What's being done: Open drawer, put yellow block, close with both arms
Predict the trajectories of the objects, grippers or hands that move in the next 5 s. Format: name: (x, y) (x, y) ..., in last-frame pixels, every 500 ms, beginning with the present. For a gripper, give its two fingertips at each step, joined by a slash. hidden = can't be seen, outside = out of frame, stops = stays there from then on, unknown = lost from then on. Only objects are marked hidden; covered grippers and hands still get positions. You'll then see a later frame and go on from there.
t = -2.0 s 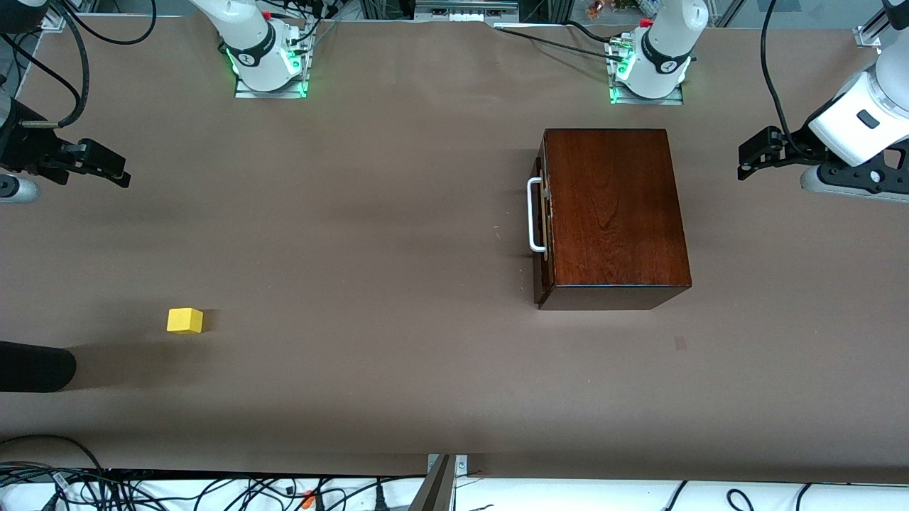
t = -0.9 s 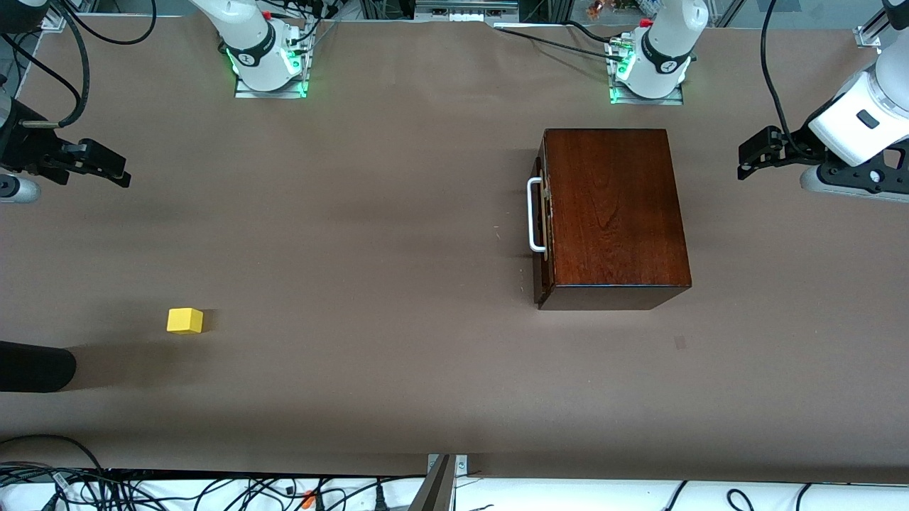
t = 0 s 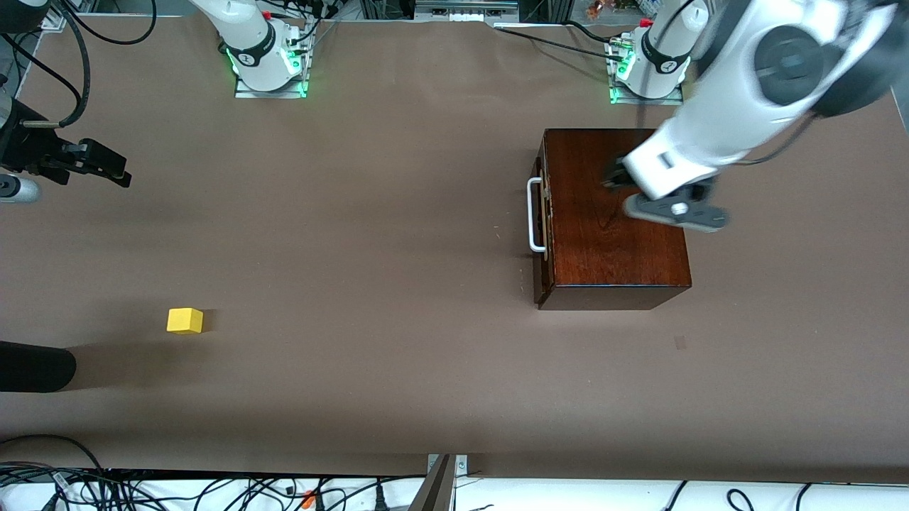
wooden drawer with white handle: (604, 216) (604, 216) (604, 216) (604, 216) (604, 216) (604, 216) (604, 216) (600, 216) (591, 216) (580, 216) (570, 216)
robot's left gripper: (612, 188)/(664, 199) (512, 204)/(558, 214) (490, 213)/(530, 226) (493, 214)/(534, 217) (500, 216)/(540, 215) (498, 223)/(537, 221) (496, 226)/(535, 223) (491, 227)/(530, 224) (481, 226)/(520, 224) (469, 225)/(508, 223) (456, 225)/(495, 223)

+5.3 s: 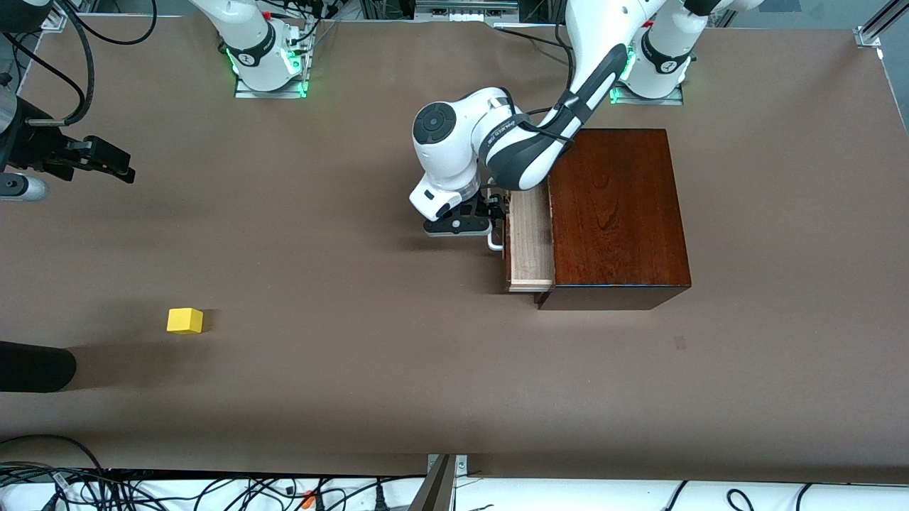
yellow block: (185, 321) (185, 321) (185, 321) (185, 321) (185, 321) (185, 321) (183, 320) (178, 319) (173, 318) (164, 302) (145, 241)
robot's left gripper: (452, 224)/(491, 222) (452, 224)/(491, 222) (449, 213)/(488, 211) (450, 199)/(490, 196) (503, 197)/(550, 201) (585, 202)/(637, 213) (641, 202)/(697, 212) (694, 189)/(753, 196) (763, 182)/(823, 183) (763, 161)/(823, 163) (756, 162)/(816, 166)
robot's right gripper: (73, 175)/(129, 178) (73, 175)/(130, 177) (83, 175)/(139, 176) (56, 204)/(113, 207) (34, 267)/(91, 265) (99, 314)/(146, 311) (150, 318)/(189, 316) (159, 318)/(197, 317) (173, 325)/(196, 325) (146, 314)/(169, 313) (117, 244)/(144, 246)

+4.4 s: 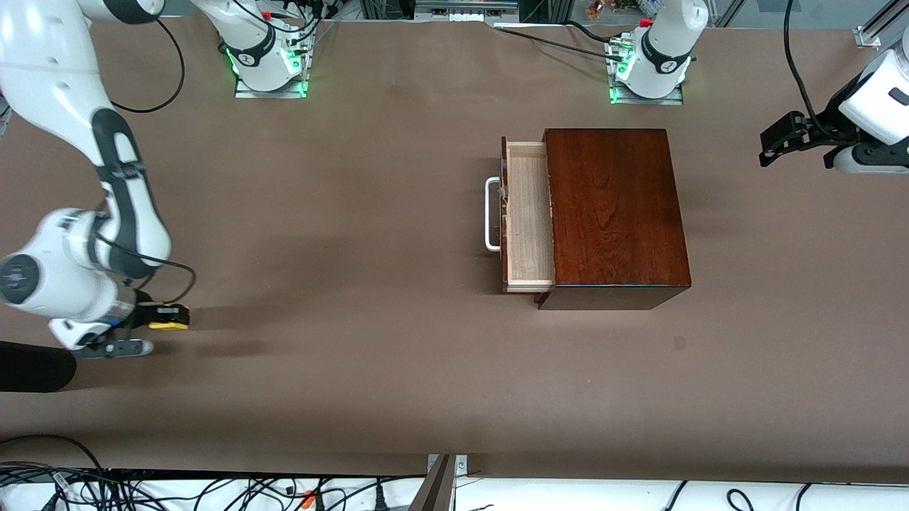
yellow block: (169, 317) (150, 255) (222, 205) (339, 181) (422, 173) (506, 165) (527, 171) stops
robot's right gripper: (162, 321)/(185, 320) (110, 264)/(137, 264) (202, 204)/(227, 218) (370, 168)/(383, 192) (473, 152)/(477, 176) (519, 155)/(520, 178) (525, 162)/(526, 184) (524, 163)/(525, 194) (512, 155)/(512, 196) (416, 140)/(433, 186) (275, 149)/(314, 187)

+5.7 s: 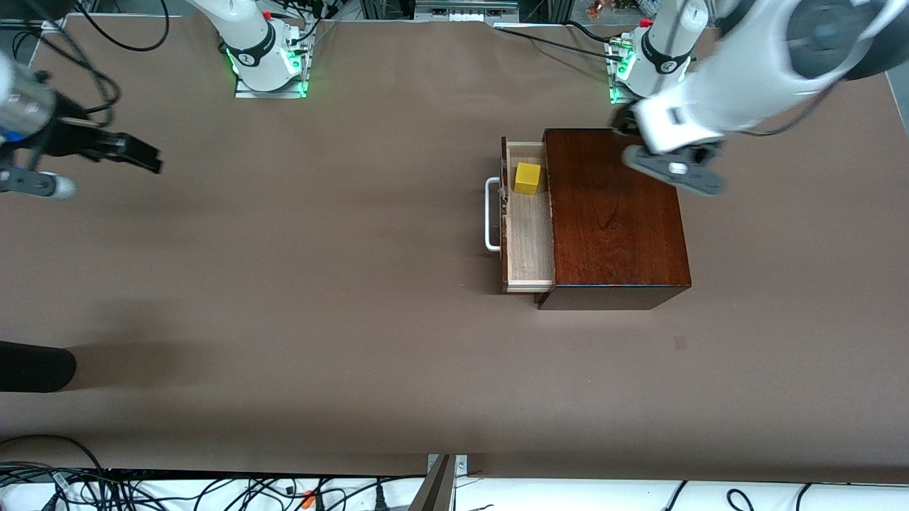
wooden drawer with white handle: (561, 216) (561, 216) (561, 216) (561, 216) (561, 216) (566, 216) (595, 216) stops
robot's left gripper: (623, 137)/(672, 158) (537, 123)/(571, 159) (476, 151)/(490, 193) (460, 176)/(463, 215) (470, 189)/(467, 225) (485, 195)/(483, 232) (513, 196)/(514, 234) (520, 197)/(522, 235) (522, 184)/(528, 224) (541, 137)/(573, 172) (657, 162)/(708, 188)
robot's right gripper: (105, 157)/(159, 168) (58, 174)/(115, 174) stops

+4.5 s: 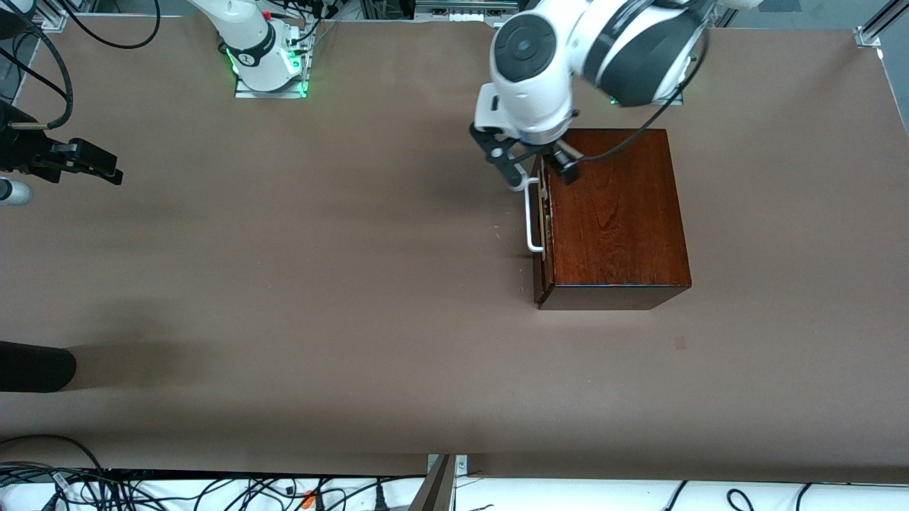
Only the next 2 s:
robot's left gripper: (536, 139)/(565, 174) (644, 161)/(694, 188) (746, 168)/(807, 180) (758, 184)/(817, 187) (759, 178)/(818, 180)

